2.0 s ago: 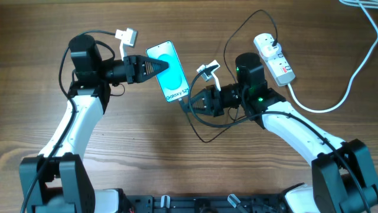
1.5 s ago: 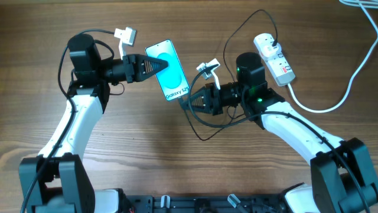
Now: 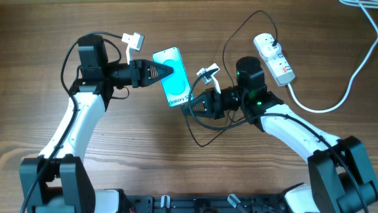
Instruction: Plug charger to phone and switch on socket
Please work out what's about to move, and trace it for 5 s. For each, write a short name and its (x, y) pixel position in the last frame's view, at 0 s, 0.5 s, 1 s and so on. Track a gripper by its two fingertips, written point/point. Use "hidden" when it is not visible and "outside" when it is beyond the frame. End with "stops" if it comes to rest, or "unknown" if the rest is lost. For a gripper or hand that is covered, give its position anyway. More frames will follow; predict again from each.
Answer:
phone with turquoise screen: (172, 77) (173, 78) (171, 79) (170, 79) (170, 78) (170, 76) (169, 77) (170, 80) (170, 83) (171, 86) (172, 88)
robot's left gripper: (173, 71)/(173, 71) (173, 72)/(173, 72) (173, 71)/(173, 71) (170, 75)/(170, 75) (169, 70)/(169, 70) (169, 70)/(169, 70) (169, 72)/(169, 72) (169, 76)/(169, 76) (170, 80)/(170, 80) (173, 81)/(173, 81) (171, 83)/(171, 83)
robot's right gripper: (184, 109)/(184, 109) (184, 110)/(184, 109) (184, 109)/(184, 109) (183, 103)/(183, 102) (185, 108)/(187, 106) (181, 109)/(184, 108) (182, 112)/(182, 112) (181, 115)/(181, 115) (181, 118)/(181, 118) (182, 118)/(183, 117) (181, 113)/(185, 111)

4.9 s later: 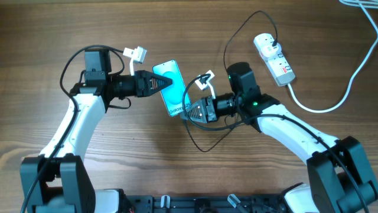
phone with turquoise screen: (172, 88) (170, 88) (173, 79) (181, 88) (183, 93) (184, 99) (185, 102) (187, 103) (189, 104) (189, 106) (189, 107)
robot's left gripper: (171, 82)/(171, 82) (169, 82)/(169, 82) (170, 74)/(170, 74) (179, 82)/(179, 82) (183, 94)/(183, 94) (186, 92)/(186, 92) (187, 97)/(187, 97) (188, 96)/(188, 96) (189, 99)/(189, 99) (190, 103)/(191, 103) (189, 103)/(192, 102)
robot's right gripper: (182, 115)/(184, 114) (180, 105)/(193, 100) (193, 86)/(208, 80) (211, 97)/(233, 93) (217, 99)/(241, 98) stops

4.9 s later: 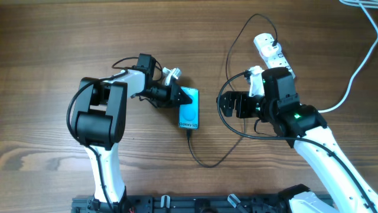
robot's left gripper: (189, 103)/(191, 102) (188, 103)/(191, 101) (182, 100)/(187, 98) (172, 103)/(179, 101) (125, 74)/(142, 72) (78, 98)/(119, 98) (82, 134)/(122, 132) (79, 144)/(118, 140) stops
robot's right gripper: (219, 100)/(243, 99) (218, 100)/(243, 99) (217, 98)/(241, 99) (220, 92)/(239, 93) (257, 90)/(258, 90) (295, 70)/(295, 70) (289, 50)/(290, 50) (285, 52)/(285, 52) (283, 53)/(283, 53) stops

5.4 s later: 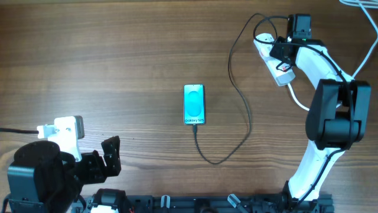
robot's left gripper: (77, 143)/(117, 139) (77, 143)/(117, 139) (77, 142)/(117, 138) (77, 142)/(117, 138) (77, 142)/(117, 138) (77, 142)/(117, 138) (77, 142)/(117, 138) (70, 152)/(112, 148) (53, 191)/(97, 190) (53, 196)/(96, 195) outside/(87, 206)
robot's right gripper: (282, 52)/(282, 52) (282, 53)/(282, 53) (281, 53)/(282, 53) (281, 53)/(281, 53) (281, 54)/(281, 54) (280, 55)/(280, 55) (283, 62)/(283, 62) (290, 57)/(290, 57) (286, 48)/(287, 48) (275, 47)/(275, 47) (293, 42)/(293, 42)

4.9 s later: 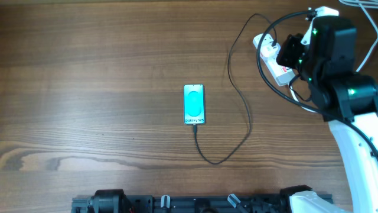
robot's left gripper: outside/(91, 207) (15, 202)/(63, 190) (57, 122)/(93, 111) (77, 116)/(109, 107) (85, 119)/(115, 110) stops
robot's right gripper: (291, 40)/(291, 40) (308, 45)/(308, 45) (310, 49)/(311, 49) (315, 57)/(315, 57) (333, 72)/(334, 72) (310, 75)/(351, 84) (305, 93)/(349, 101) (308, 89)/(349, 96) (296, 103)/(332, 106) (287, 105)/(320, 108) (285, 107)/(317, 110)

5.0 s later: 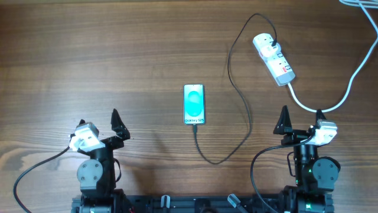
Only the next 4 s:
robot's left gripper: (84, 120)/(114, 111) (84, 120)/(114, 111) (90, 118)/(120, 111) (98, 115)/(129, 114) stops

